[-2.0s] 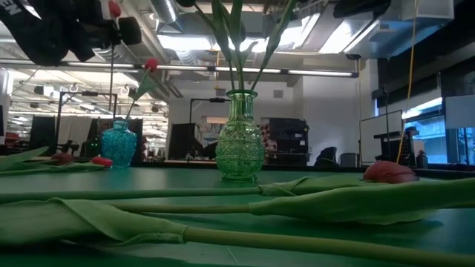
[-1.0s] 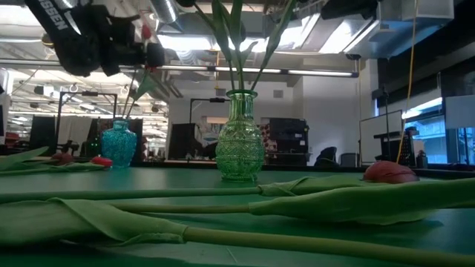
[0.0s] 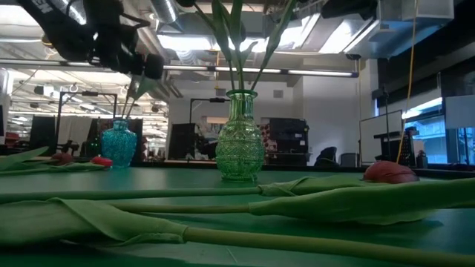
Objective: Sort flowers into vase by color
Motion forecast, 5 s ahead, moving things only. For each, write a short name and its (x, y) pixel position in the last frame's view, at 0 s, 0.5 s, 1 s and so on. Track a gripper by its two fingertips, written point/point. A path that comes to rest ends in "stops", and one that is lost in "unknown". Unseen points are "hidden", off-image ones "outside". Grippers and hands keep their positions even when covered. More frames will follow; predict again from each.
small red tulip: (62, 167) (62, 167) (62, 167) (62, 167) (63, 166) (67, 164) (92, 111) (121, 46) (123, 67) (125, 86) (125, 90)
robot's left gripper: (135, 68)/(139, 69) (132, 69)/(136, 70) (122, 95)/(129, 94) (93, 140)/(108, 138) (85, 165)/(101, 166) (90, 167)/(91, 167) (135, 54)/(135, 54) (119, 13)/(120, 13) (126, 33)/(126, 33) (124, 65)/(131, 65) (113, 72)/(122, 72)
robot's right gripper: (324, 11)/(323, 16) (326, 13)/(325, 18) (326, 14)/(325, 19) (326, 13)/(325, 19) (329, 17)/(328, 22) (333, 22)/(332, 27) stops

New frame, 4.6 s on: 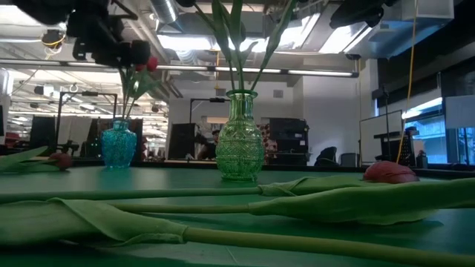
large dark red tulip: (28, 162) (28, 162) (28, 162) (28, 162) (28, 162) (28, 162) (28, 162) (28, 162) (29, 162) (34, 161) (66, 123)
robot's left gripper: (122, 67)/(130, 67) (111, 70)/(120, 69) (102, 23)/(101, 8) (112, 26)/(100, 5) outside (45, 125)/(48, 117) (54, 146)/(68, 145) (55, 137)/(68, 139) (26, 158)/(38, 164) (48, 165)/(55, 168) (106, 136)/(106, 136)
robot's right gripper: (332, 22)/(332, 27) (333, 21)/(332, 26) (355, 34)/(353, 40) (407, 28)/(400, 38) (417, 24)/(409, 38) (397, 32)/(390, 42) (382, 34)/(376, 42) (383, 35)/(377, 42) (396, 46)/(382, 57) (397, 51)/(382, 61) (402, 51)/(387, 62)

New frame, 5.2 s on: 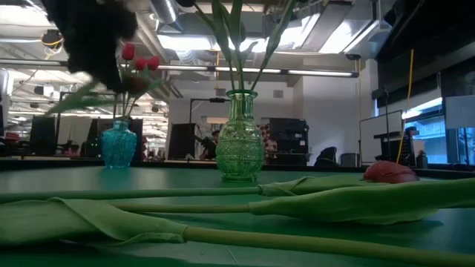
large dark red tulip: (85, 99) (33, 54) hidden hidden hidden hidden hidden hidden hidden hidden hidden
robot's left gripper: (120, 93)/(120, 93) outside outside outside outside stops
robot's right gripper: (394, 51)/(381, 61) (382, 59)/(371, 69) (383, 58)/(372, 68) (385, 58)/(374, 69) (383, 51)/(373, 63) (373, 17)/(363, 34) (368, 20)/(364, 38) outside/(383, 16) outside/(383, 8) outside/(382, 6) outside/(377, 9)

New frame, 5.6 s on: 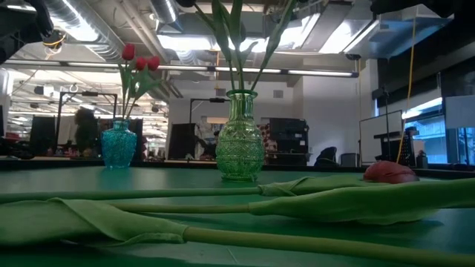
large dark red tulip: (249, 186) (249, 186) (249, 186) (249, 186) (249, 186) (249, 186) (249, 186) (213, 136) (178, 86) (134, 170) (131, 174)
tulip stem with broad green leaves: (178, 233) (178, 233) (178, 233) (178, 233) (179, 232) (181, 232) (183, 231) (104, 242) (26, 253) stops
robot's left gripper: outside outside (27, 23)/outside (134, 77)/(129, 65) (200, 113)/(201, 96) (227, 135)/(231, 115) (272, 189)/(289, 180) (264, 205)/(265, 205) (158, 78)/(158, 78) (93, 152)/(90, 152) (119, 163)/(111, 161)
robot's right gripper: outside/(376, 10) outside/(365, 10) (342, 28)/(340, 46) (304, 58)/(307, 63) (356, 51)/(357, 63) outside/(415, 21) (443, 4)/(427, 44) (439, 26)/(426, 58) (394, 51)/(394, 77) (354, 35)/(366, 71) (307, 60)/(326, 88)

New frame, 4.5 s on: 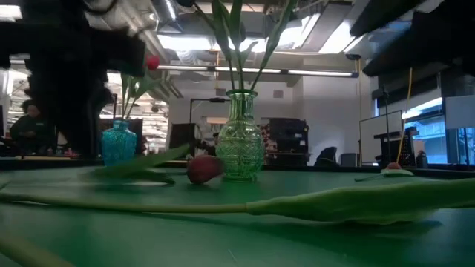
large dark red tulip: (134, 170) (131, 174) (134, 173) (130, 117) hidden hidden hidden hidden hidden hidden hidden
robot's left gripper: (93, 152)/(90, 152) (119, 163)/(111, 161) (125, 185)/(119, 186) (119, 137)/(118, 137) outside outside outside stops
robot's right gripper: (354, 35)/(366, 71) (307, 60)/(326, 88) (306, 55)/(325, 86) (311, 62)/(330, 91) (306, 58)/(325, 87) (282, 32)/(302, 66) (264, 34)/(284, 68) (257, 25)/(279, 61) (254, 12)/(276, 51) (253, 10)/(276, 49) (253, 8)/(275, 48)

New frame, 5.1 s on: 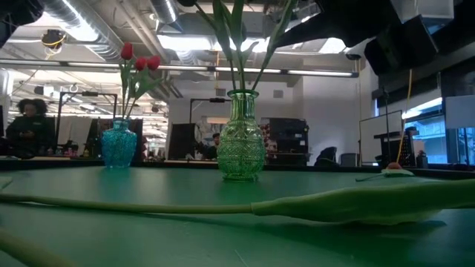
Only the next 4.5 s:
robot's right gripper: (252, 4)/(275, 44) (253, 4)/(276, 45) (255, 10)/(279, 50) (255, 10)/(279, 50) (255, 10)/(279, 51) (255, 10)/(279, 51) (260, 24)/(283, 63) (260, 24)/(283, 62) (260, 24)/(283, 62) (263, 47)/(291, 84)

